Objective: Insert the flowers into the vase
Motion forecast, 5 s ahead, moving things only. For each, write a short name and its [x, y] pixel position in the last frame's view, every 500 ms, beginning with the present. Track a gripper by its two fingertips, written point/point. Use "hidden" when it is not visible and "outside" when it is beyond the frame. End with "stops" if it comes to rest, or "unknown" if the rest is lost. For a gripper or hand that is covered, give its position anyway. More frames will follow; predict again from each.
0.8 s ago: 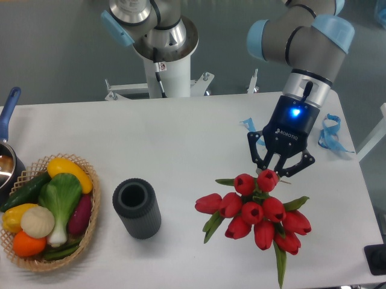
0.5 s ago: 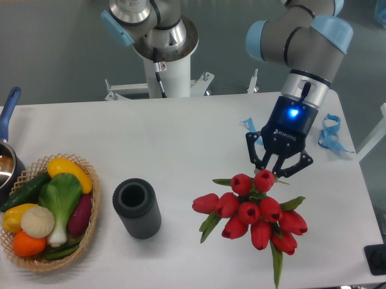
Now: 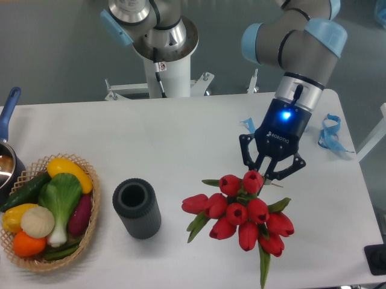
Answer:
red tulip bouquet: [242, 214] [193, 200] [141, 166] [106, 141] [98, 146] [99, 158] [105, 172] [107, 182] [107, 191] [109, 194] [110, 194]
gripper: [253, 192]/[251, 192] [225, 198]/[224, 197] [161, 179]/[159, 178] [124, 169]/[122, 167] [113, 168]/[112, 166] [118, 181]/[117, 179] [121, 189]/[120, 186] [123, 192]/[120, 186] [129, 199]/[121, 185] [146, 205]/[127, 174] [188, 190]/[162, 164]

